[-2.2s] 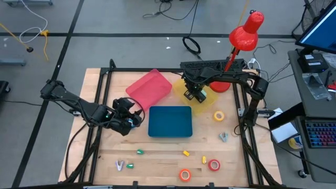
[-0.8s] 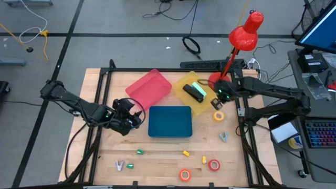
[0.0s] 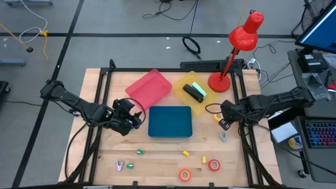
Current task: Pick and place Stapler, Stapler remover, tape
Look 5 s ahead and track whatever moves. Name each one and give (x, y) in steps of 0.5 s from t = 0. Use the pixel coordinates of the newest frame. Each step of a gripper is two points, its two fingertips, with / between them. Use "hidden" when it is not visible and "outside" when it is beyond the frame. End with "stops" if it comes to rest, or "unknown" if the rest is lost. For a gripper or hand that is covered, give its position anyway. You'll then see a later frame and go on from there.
robot's right gripper: (225, 120)/(225, 120) (213, 124)/(213, 124) (212, 146)/(213, 146) (213, 157)/(213, 157) (209, 160)/(210, 160) (209, 161)/(209, 160) (206, 157)/(209, 157) (203, 155)/(209, 155) (202, 157)/(208, 157) (199, 159)/(206, 159) (202, 159)/(207, 158)

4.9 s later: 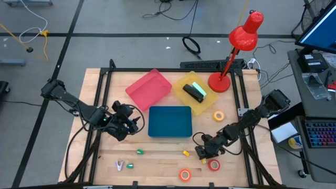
small yellow stapler: (204, 160) (204, 159) (202, 155) (199, 143) (198, 119) (201, 104) hidden hidden (194, 105) stops
robot's right gripper: (202, 159)/(207, 159) (204, 158)/(207, 158) (201, 152)/(203, 152) (198, 146)/(199, 146) (197, 113)/(198, 113) (199, 103)/(200, 103) (196, 104)/(197, 103) (195, 105)/(197, 104) (193, 101)/(195, 100) (193, 121)/(193, 118) (195, 144)/(194, 142)

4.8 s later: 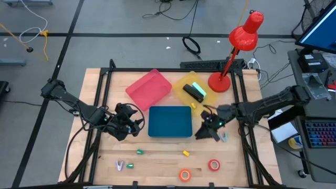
robot's left gripper: (139, 111)/(144, 119) (134, 113)/(140, 121) (133, 113)/(137, 122) (129, 111)/(131, 120) stops
robot's right gripper: (196, 139)/(195, 136) (190, 148)/(189, 146) (183, 157)/(183, 156) (183, 160)/(183, 159) (179, 154)/(179, 153) (177, 151)/(177, 150) (181, 153)/(181, 152) (187, 158)/(187, 157) (185, 156)/(186, 154) stops

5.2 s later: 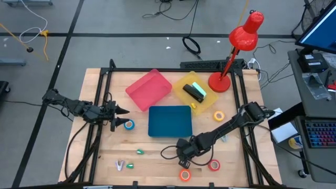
robot's right gripper: (185, 156)/(185, 154) (186, 157)/(186, 156) (190, 158)/(191, 157) (194, 160)/(194, 158) (206, 157)/(210, 152) (203, 156)/(211, 149) (200, 155)/(208, 148) (198, 152)/(206, 147) (201, 149)/(205, 146) (201, 144)/(202, 143) (197, 99)/(198, 99)

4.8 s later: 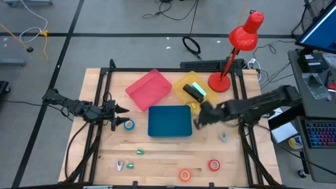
robot's left gripper: (130, 111)/(130, 119) (129, 110)/(130, 117) (129, 109)/(130, 116) (129, 109)/(130, 116) (129, 109)/(130, 116) (130, 109)/(131, 116) (131, 118)/(127, 125) (136, 128)/(138, 135) (137, 141)/(141, 147) (138, 143)/(144, 149) (133, 147)/(136, 156)
robot's right gripper: (199, 120)/(200, 119) (194, 96)/(195, 96) (193, 103)/(194, 102) (196, 106)/(198, 105) (193, 105)/(197, 102) (194, 106)/(196, 103) (202, 111)/(201, 109) (206, 112)/(205, 110) (204, 112)/(205, 108) stops

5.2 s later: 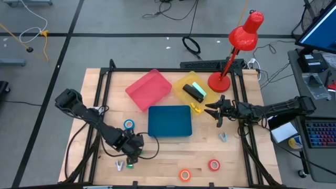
small green stapler: (140, 152) (140, 152) hidden hidden hidden hidden (158, 143) (173, 123) (173, 111) stops
robot's left gripper: (137, 143)/(138, 153) (144, 144)/(144, 154) (142, 147)/(141, 157) (138, 146)/(137, 156) (137, 147)/(136, 156) (138, 150)/(138, 152) (152, 149)/(152, 150) (172, 123)/(173, 124) (171, 109)/(172, 111) (173, 108)/(174, 110) (173, 108)/(174, 109)
robot's right gripper: (204, 111)/(205, 107) (204, 111)/(205, 107) (204, 111)/(205, 107) (204, 111)/(205, 108) (204, 111)/(205, 108) (204, 111)/(205, 107) (207, 112)/(206, 108) (188, 117)/(188, 113) (184, 115)/(184, 106) (178, 112)/(178, 103) (171, 111)/(171, 103)

